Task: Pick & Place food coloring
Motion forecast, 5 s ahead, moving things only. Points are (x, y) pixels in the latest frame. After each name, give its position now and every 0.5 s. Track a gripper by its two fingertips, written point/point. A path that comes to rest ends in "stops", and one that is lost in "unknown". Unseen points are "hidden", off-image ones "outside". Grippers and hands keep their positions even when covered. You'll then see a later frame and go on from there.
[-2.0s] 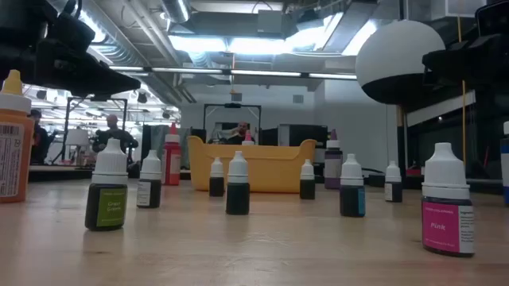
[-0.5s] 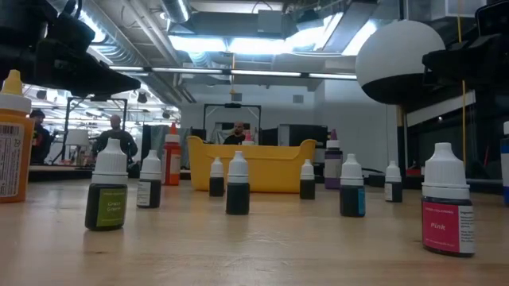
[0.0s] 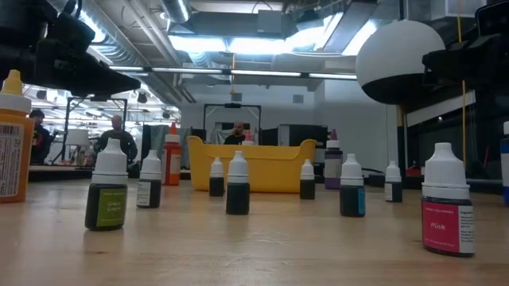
robot's left gripper: (140, 86)/(139, 86) (140, 86)/(139, 86) (140, 86)/(139, 86) (140, 86)/(139, 85) (141, 86)/(140, 86) (146, 69)/(146, 67) (149, 22)/(149, 19) (185, 5)/(186, 3) (179, 79)/(181, 79) (170, 117)/(173, 112) (175, 136)/(177, 129)
robot's right gripper: (426, 60)/(424, 60) (426, 60)/(424, 60) (426, 60)/(424, 60) (426, 60)/(424, 60) (411, 57)/(409, 57) (406, 24)/(406, 25) (383, 1)/(384, 6) (369, 7)/(369, 16) (343, 34)/(344, 41) (342, 38)/(344, 45) (342, 39)/(344, 46)

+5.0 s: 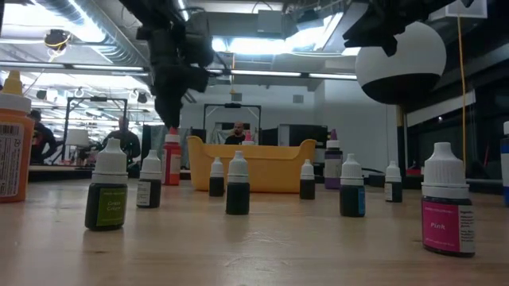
large red squeeze bottle: (171, 156) (179, 130) (186, 103) (196, 86) (213, 112) (227, 135) (224, 153) (217, 155) stops
robot's left gripper: (175, 136)/(177, 129) (175, 155)/(175, 150) (166, 151)/(166, 148) (208, 65)/(209, 59) (230, 99)/(228, 94) (227, 135)/(224, 133) (225, 147)/(223, 146) (221, 114)/(218, 109) (157, 74)/(154, 62) (157, 127)/(150, 116) (159, 170)/(148, 169)

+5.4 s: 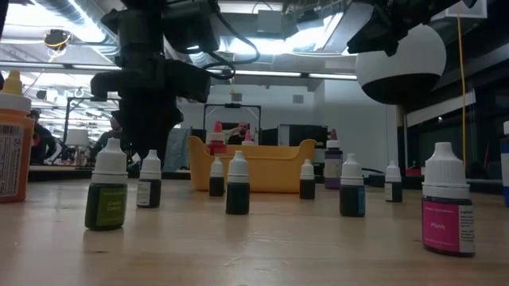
small red-labeled dropper bottle: hidden hidden (192, 70) (209, 108) (225, 145) hidden hidden hidden hidden hidden hidden
robot's left gripper: (159, 170)/(153, 170) (152, 169)/(149, 168) (194, 68)/(193, 65) (233, 102)/(231, 100) (226, 148)/(224, 147) (220, 162)/(217, 162) (220, 162)/(216, 162) (220, 162)/(215, 163) (230, 161)/(220, 162) (236, 167)/(219, 171) (232, 162)/(215, 164)

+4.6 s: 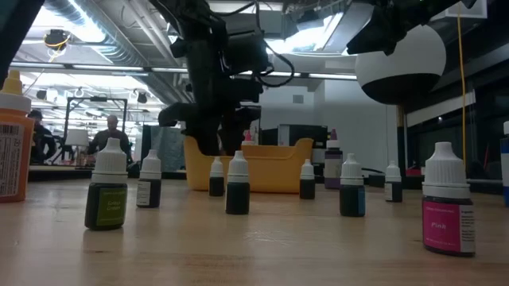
small red-labeled dropper bottle: hidden hidden hidden hidden hidden hidden hidden hidden (234, 137) (262, 80) (268, 61)
yellow plastic basket: (247, 166) (244, 166) (244, 166) (243, 166) (243, 166) (237, 166) (232, 165) stops
robot's left gripper: (235, 168)/(219, 172) (237, 156)/(219, 158) (236, 157)/(217, 158) (242, 170)/(223, 171) (231, 177)/(212, 177) (235, 160)/(216, 159) (215, 179)/(194, 178) (211, 186)/(203, 186) (233, 137)/(230, 137) (269, 81)/(269, 82) (276, 59)/(277, 59)
robot's right gripper: (346, 48)/(347, 53) (347, 48)/(347, 53) (347, 49)/(347, 54) (347, 49)/(347, 54) (348, 53)/(348, 57) (348, 54)/(349, 58) (348, 55)/(349, 59) (348, 55)/(349, 59) (347, 53)/(348, 58) (317, 31)/(319, 47) (279, 34)/(284, 49)

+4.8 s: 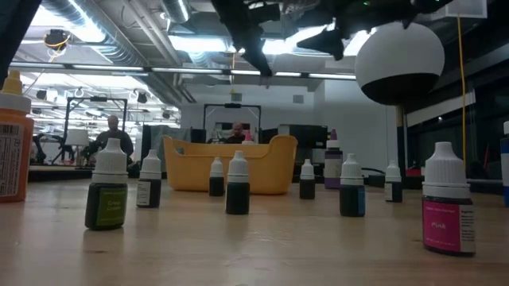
small red-labeled dropper bottle: (263, 68) (274, 49) (278, 48) (281, 47) (285, 46) (286, 46) (287, 46) (287, 46) stops
robot's left gripper: (270, 74)/(270, 75) (277, 51)/(278, 51) (274, 56)/(275, 56) (282, 48)/(283, 49) (284, 46)/(285, 46) (285, 46)/(286, 47) (285, 49)/(286, 50) stops
robot's right gripper: (291, 26)/(295, 46) (273, 38)/(280, 50) (283, 31)/(290, 42) (284, 39)/(291, 49) (286, 42)/(289, 47) (286, 42)/(288, 45) (286, 43)/(288, 46) (286, 42)/(288, 46) (285, 41)/(287, 45) (285, 41)/(287, 45) (285, 37)/(289, 46)

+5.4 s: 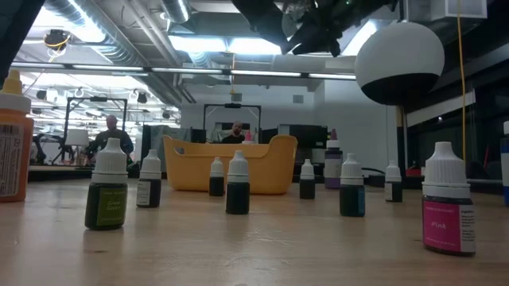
small red-labeled dropper bottle: (291, 45) (290, 46) (289, 46) (287, 46) (287, 45) (269, 61) (253, 91) (252, 120) (257, 149) hidden hidden
robot's left gripper: (289, 48)/(290, 49) (286, 50)/(287, 51) (286, 50)/(287, 51) (286, 51)/(287, 52) (237, 41)/(236, 46) (199, 14)/(204, 17) (195, 7)/(203, 8) (201, 6)/(209, 5) (210, 19)/(218, 19) stops
robot's right gripper: (287, 44)/(292, 53) (286, 42)/(291, 50) (287, 44)/(290, 49) (288, 46)/(289, 49) (287, 43)/(288, 46) (276, 56)/(276, 60) (253, 76)/(252, 80) (260, 133)/(258, 134) (260, 145)/(258, 145) (251, 164)/(249, 164) (257, 166)/(254, 166)

